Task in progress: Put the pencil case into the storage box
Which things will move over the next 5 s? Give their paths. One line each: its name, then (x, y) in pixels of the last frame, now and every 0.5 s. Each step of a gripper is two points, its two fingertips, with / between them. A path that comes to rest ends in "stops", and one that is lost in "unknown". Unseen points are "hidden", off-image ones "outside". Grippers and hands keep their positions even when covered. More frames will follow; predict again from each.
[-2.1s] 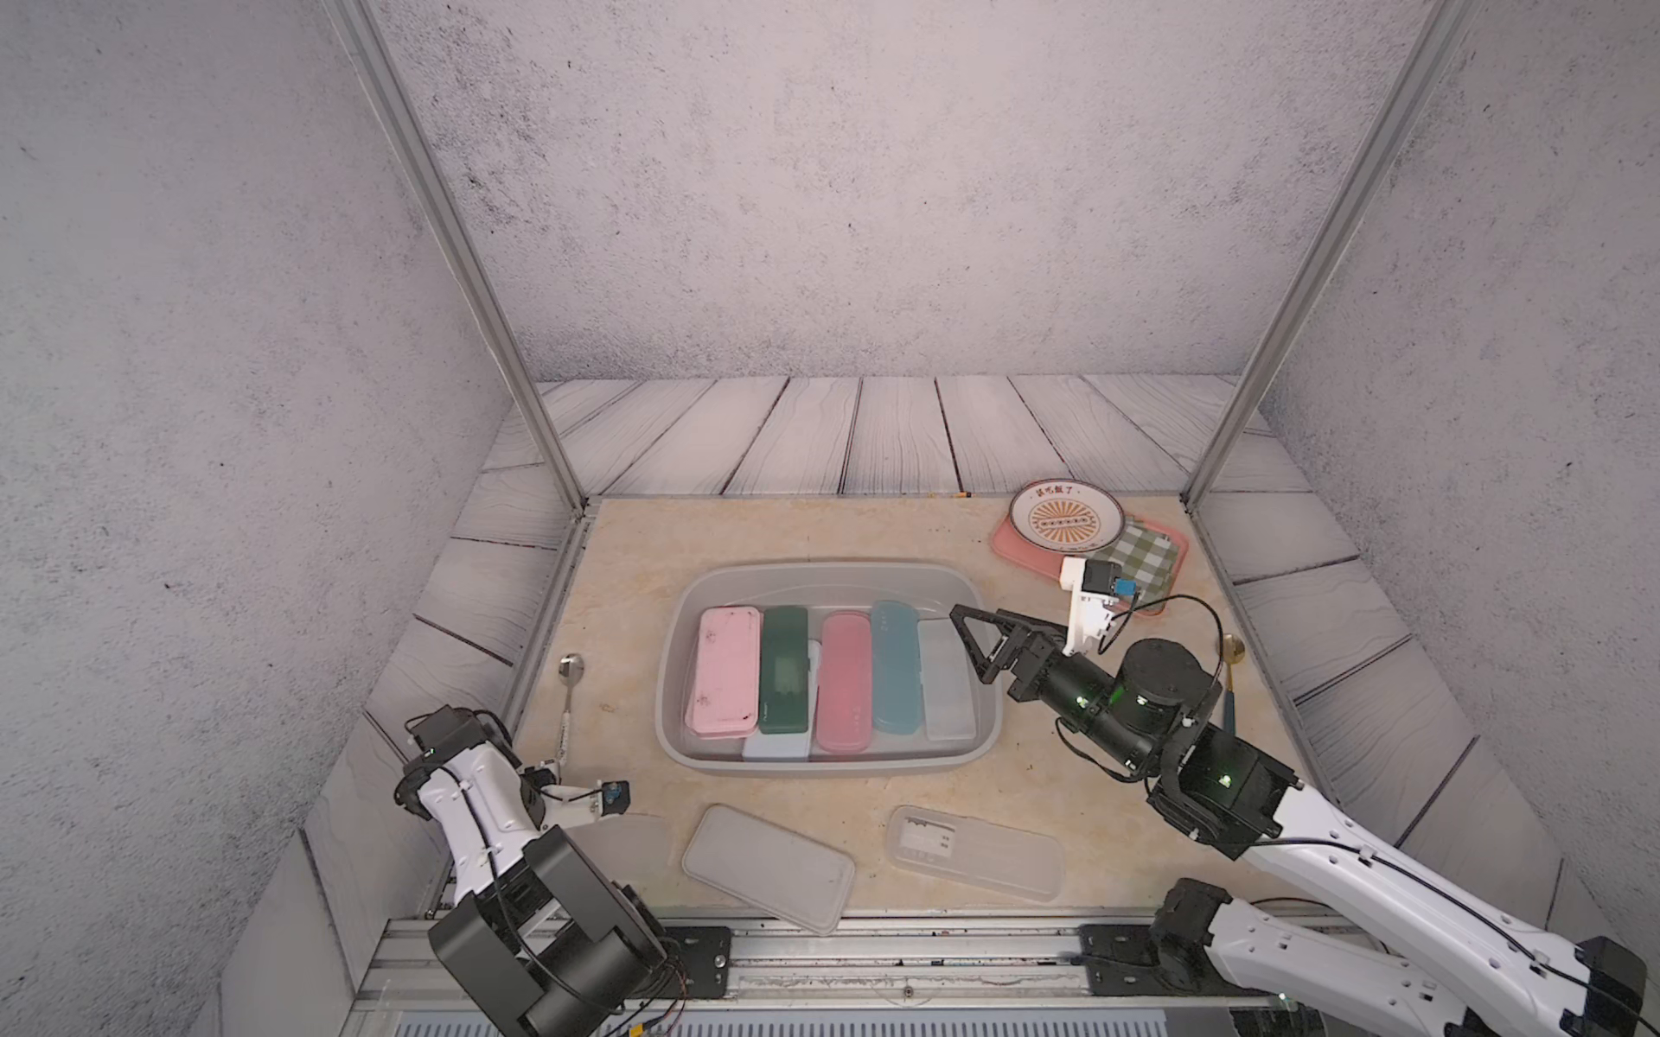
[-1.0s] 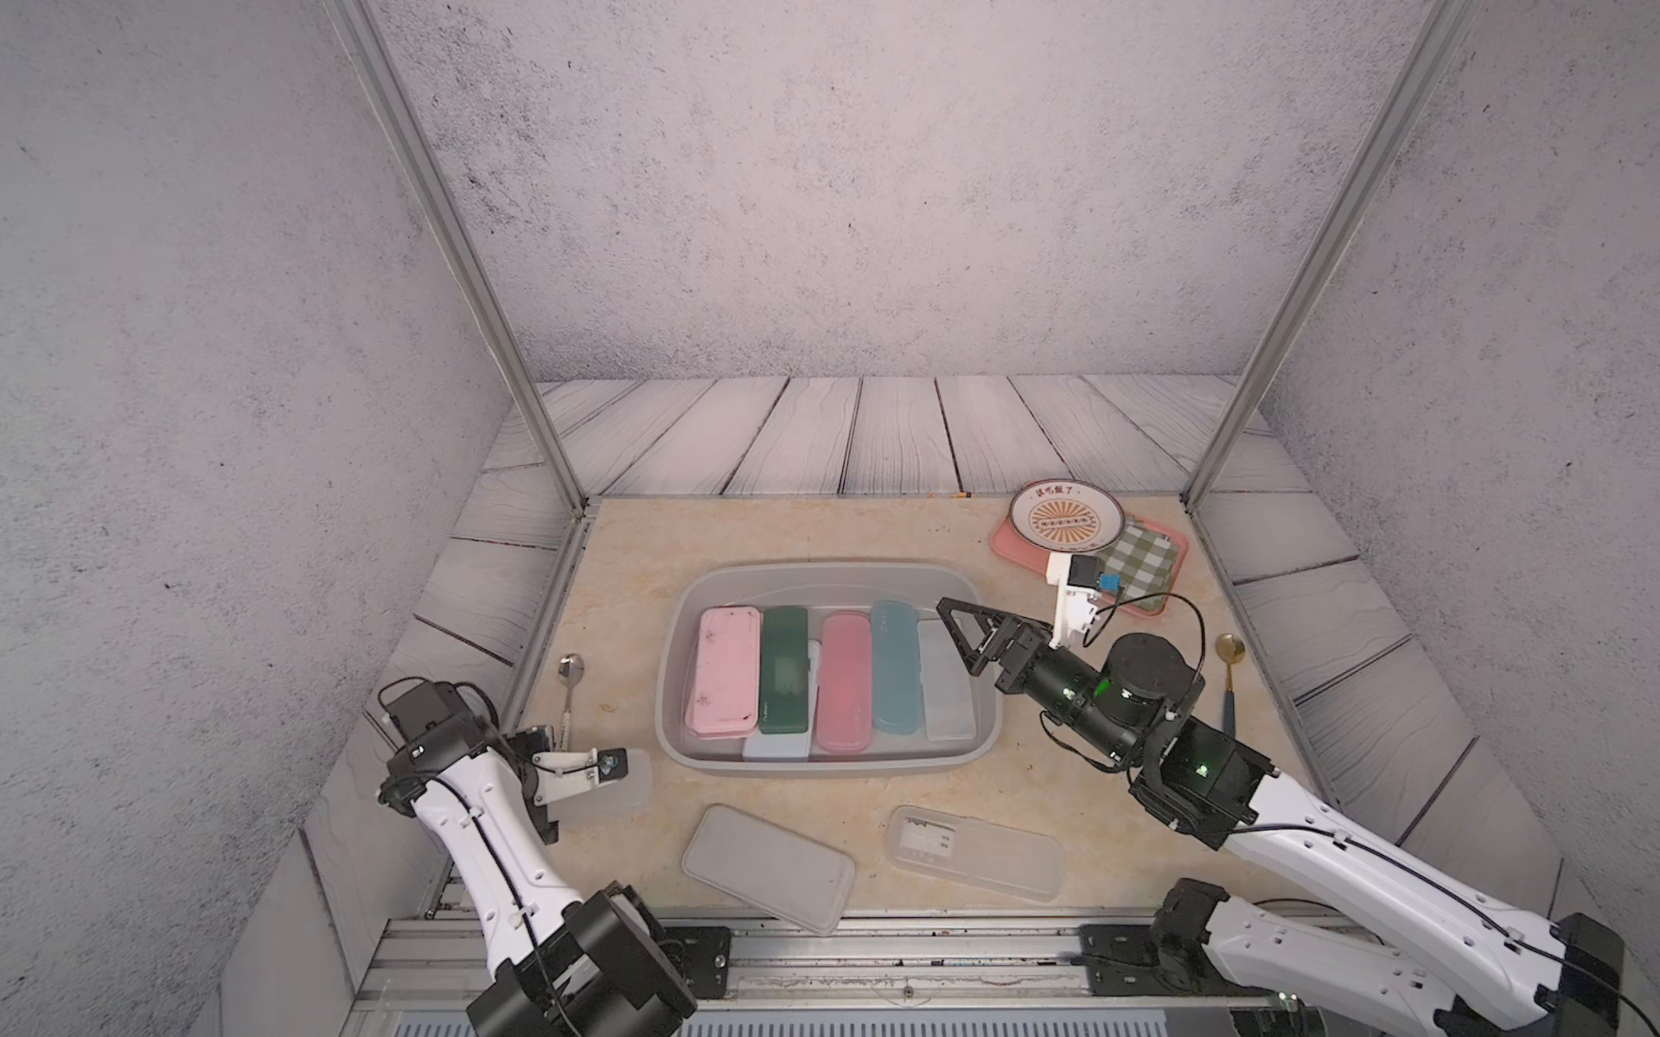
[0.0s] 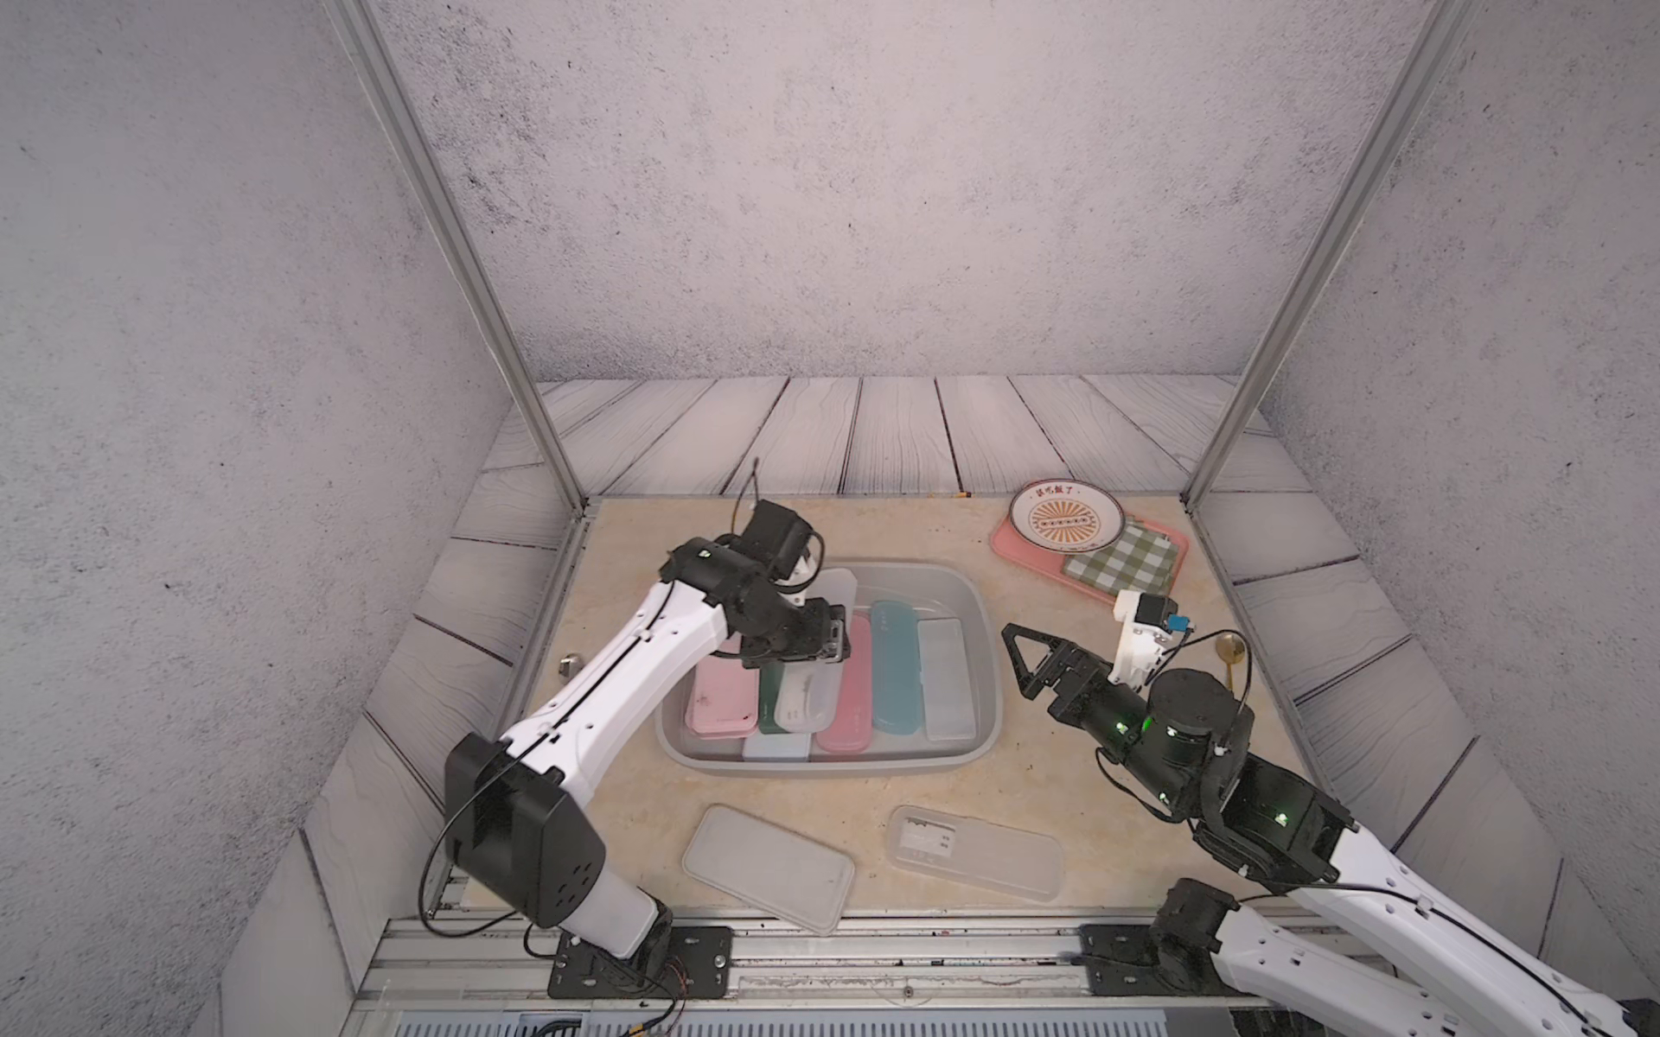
translucent pencil case with label: (817, 651) (877, 656) (854, 670) (840, 680) stops
robot's left gripper: (790, 657)/(846, 652) (852, 663)/(907, 663) (820, 684)/(873, 687) (813, 684)/(869, 685) (813, 662)/(881, 665) (786, 652)/(830, 714) (943, 770)/(931, 851) (987, 802)/(980, 877) (984, 821)/(974, 890) (990, 824)/(981, 874) (993, 818)/(982, 878)
robot's right gripper: (1007, 628)/(1051, 649) (1009, 631)/(1051, 654) (999, 637)/(1041, 658) (1012, 647)/(1054, 667) (1016, 659)/(1062, 676) (1049, 708)/(1109, 745) (1210, 678)/(1260, 711) (1306, 724)/(1352, 747) (1169, 856)/(1191, 790) (1257, 958)/(1261, 857) (1261, 969)/(1267, 871)

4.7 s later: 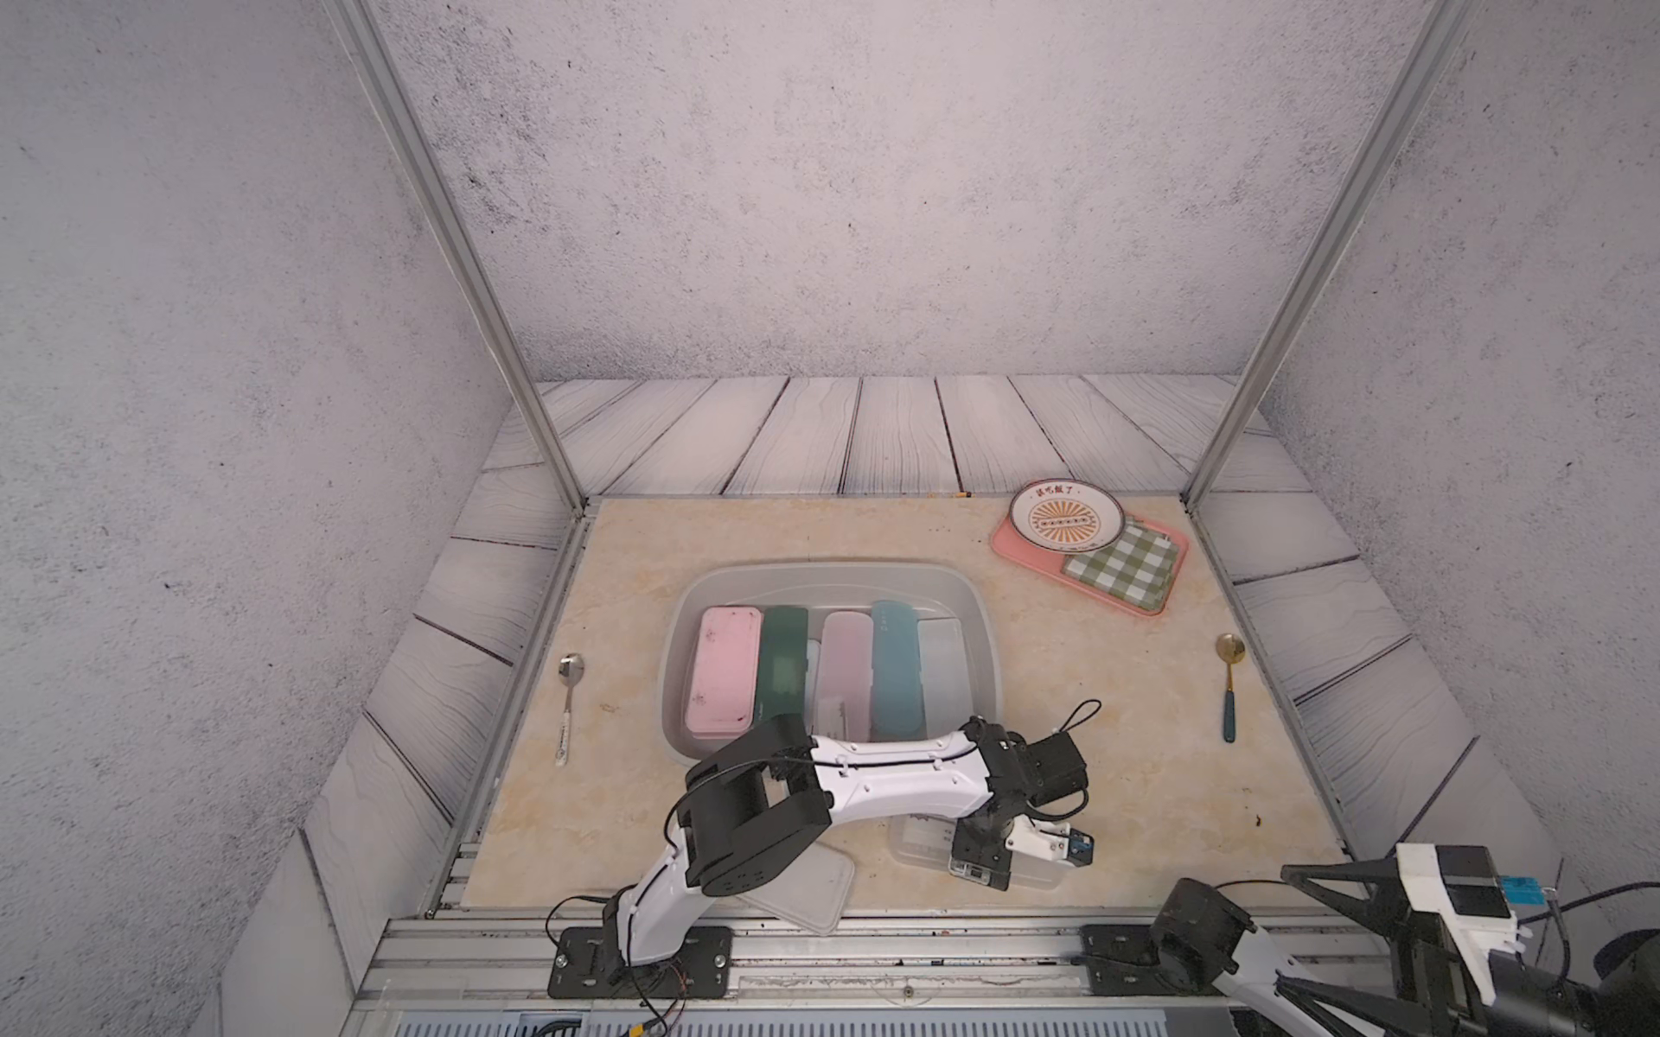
translucent pencil case with label: (978, 850) (978, 850) (970, 827) (943, 747) (916, 666) (898, 676) stops
robot's left gripper: (992, 816)/(982, 877) (993, 818)/(982, 878) (987, 790)/(978, 856) (901, 631)/(946, 665) (895, 654)/(947, 664) (874, 660)/(938, 669) (783, 579)/(854, 600) (701, 712)/(740, 800) (679, 710)/(725, 811) (659, 714)/(713, 809) (627, 723)/(687, 806)
robot's right gripper: (1270, 970)/(1275, 869) (1261, 970)/(1267, 871) (1258, 990)/(1265, 886) (1201, 928)/(1208, 823) (1159, 900)/(1157, 791) (1144, 890)/(1143, 784) (937, 801)/(968, 753) (833, 872)/(866, 807) (776, 880)/(806, 810) (749, 895)/(776, 823) (740, 900)/(766, 828)

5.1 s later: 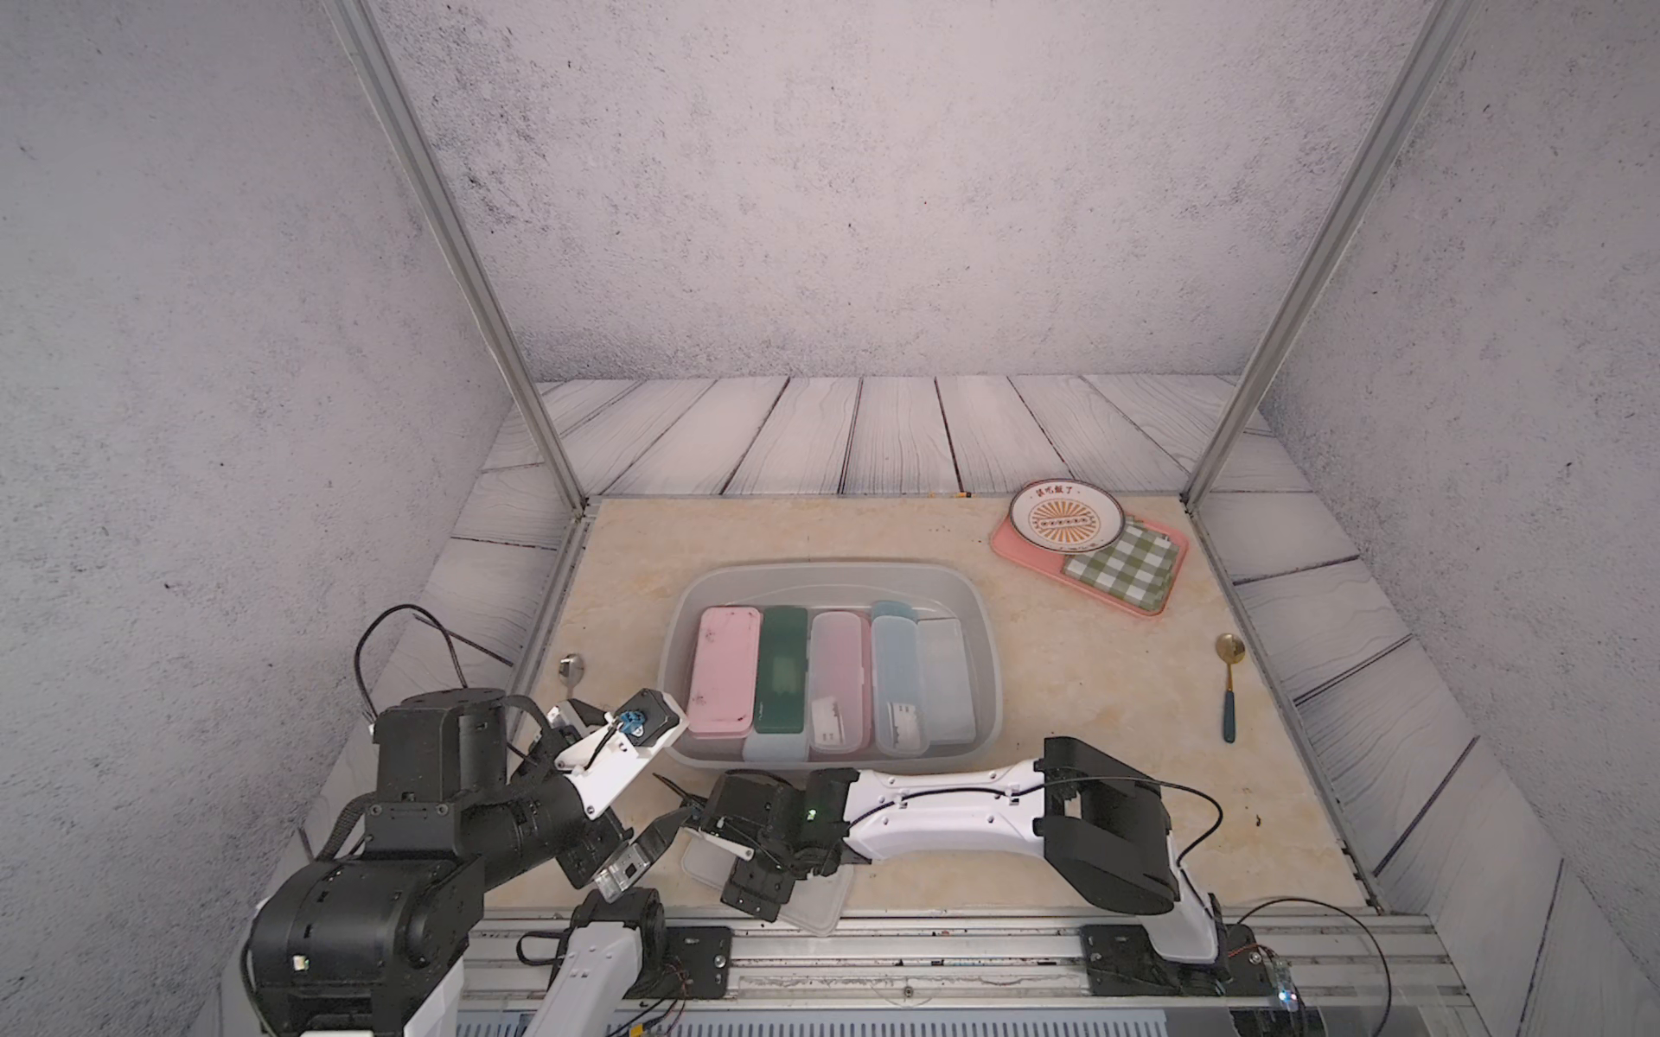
wide frosted white pencil case: (768, 874) (793, 877) (813, 869) (850, 804) (926, 664) (942, 661) stops
robot's left gripper: (627, 725)/(687, 808) (632, 738)/(691, 815) (638, 748)/(693, 824) (619, 754)/(684, 819) (620, 678)/(696, 700) (713, 643)/(779, 659) (750, 645)/(814, 647) (571, 618)/(645, 593) (563, 688)/(629, 672) (607, 663)/(669, 651) (622, 651)/(682, 640)
robot's right gripper: (738, 900)/(763, 828) (787, 915)/(811, 837) (805, 902)/(827, 830) (839, 832)/(871, 760) (891, 669)/(951, 650) (901, 655)/(964, 644) (898, 650)/(962, 640) (1011, 596)/(1085, 596) (1097, 637)/(1171, 652) (1092, 641)/(1162, 646) (1076, 633)/(1143, 633)

